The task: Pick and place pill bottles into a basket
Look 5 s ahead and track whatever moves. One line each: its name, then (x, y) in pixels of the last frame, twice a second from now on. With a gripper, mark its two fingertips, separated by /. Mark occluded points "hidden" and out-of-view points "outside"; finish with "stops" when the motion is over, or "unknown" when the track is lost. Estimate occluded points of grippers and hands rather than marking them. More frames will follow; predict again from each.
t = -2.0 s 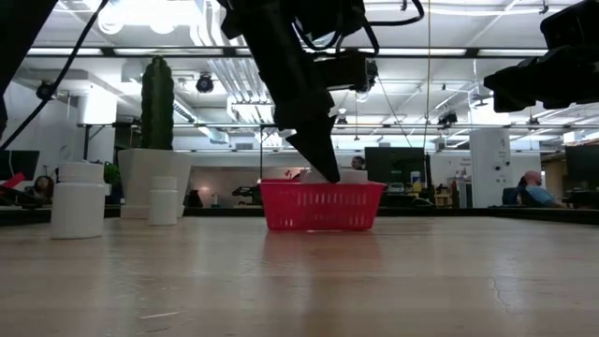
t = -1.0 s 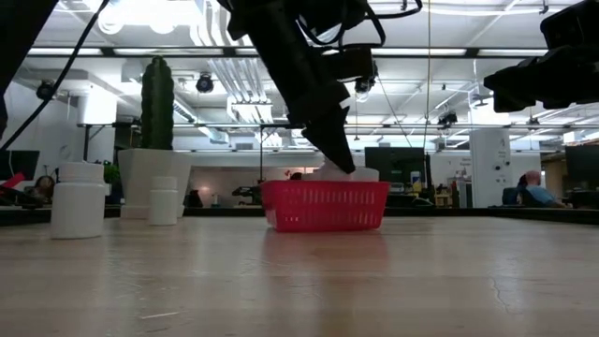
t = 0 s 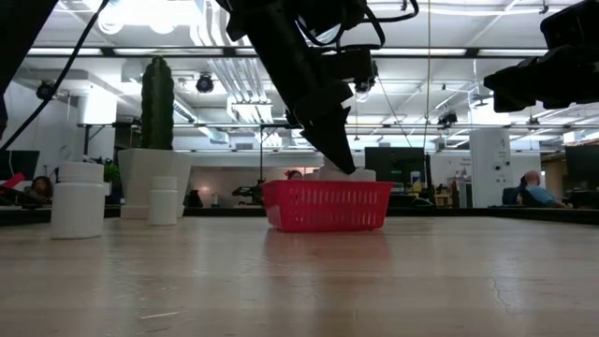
red plastic basket: (327, 206) (327, 206) (327, 206) (327, 206) (326, 206) (325, 206) (324, 206) (319, 206) (311, 206) stops
white rectangular pill bottle: (336, 183) (317, 191) (315, 197) (313, 203) (311, 208) (310, 208) (309, 208) (305, 208) (299, 209) stops
large white pill bottle: (358, 198) (357, 198) (357, 198) (357, 198) (356, 198) (355, 198) (353, 198) (349, 198) (343, 198) stops
small white pill bottle: (317, 198) (317, 198) (317, 198) (317, 198) (317, 198) (316, 198) (315, 198) (311, 198) (306, 198) stops
robot's left gripper: (343, 159)/(348, 162) (343, 159)/(349, 162) (343, 158)/(350, 162) (303, 156)/(303, 160) (296, 159)/(288, 165) (295, 165)/(287, 169) (293, 178)/(286, 184) (294, 179)/(287, 185) (286, 191)/(278, 198) stops

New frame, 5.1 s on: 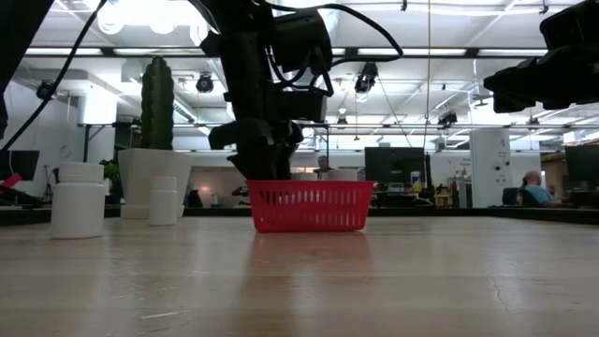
white rectangular pill bottle: (298, 209) (302, 208) (306, 207) (310, 197) (314, 175) (317, 140) (319, 87) (322, 33) (319, 0) hidden hidden
large white pill bottle: (342, 198) (348, 196) (354, 194) (357, 193) (357, 195) (355, 196) (352, 197) (349, 197) stops
small white pill bottle: (305, 198) (311, 197) (317, 196) stops
robot's left gripper: (287, 196)/(278, 201) (289, 220)/(281, 228) (300, 209)/(293, 216) (298, 208)/(293, 213) (300, 185)/(296, 188) (304, 156)/(300, 158) (341, 107)/(344, 104) (359, 46)/(365, 37) outside outside outside
robot's right gripper: (485, 85)/(485, 85) (485, 85)/(485, 85) (485, 85)/(485, 85) (485, 85)/(485, 85) (485, 85)/(485, 85) (485, 87)/(485, 87) (485, 87)/(485, 87) (484, 87)/(484, 87) (483, 83)/(483, 83) (482, 72)/(482, 72) (480, 53)/(480, 53)

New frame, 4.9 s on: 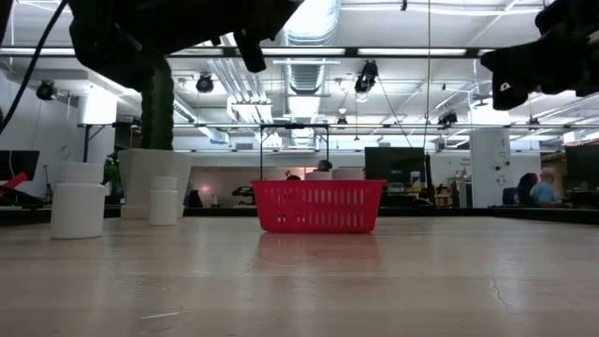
robot's right gripper: (481, 61)/(481, 61) (461, 23)/(461, 23) outside outside outside outside outside outside outside outside outside

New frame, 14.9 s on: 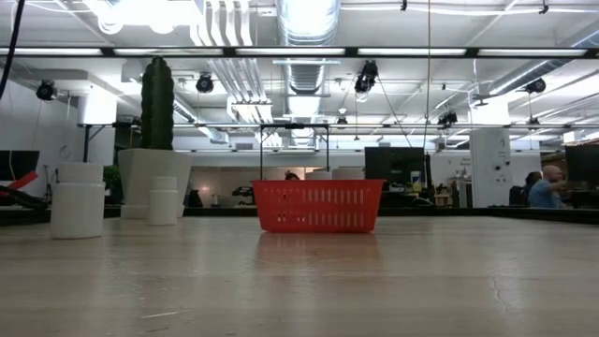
white rectangular pill bottle: hidden hidden hidden hidden hidden hidden hidden hidden (334, 18) (328, 38) (318, 66)
robot's right gripper: outside outside outside outside outside outside outside outside outside/(337, 4) (334, 23)/(332, 32) (323, 49)/(320, 58)

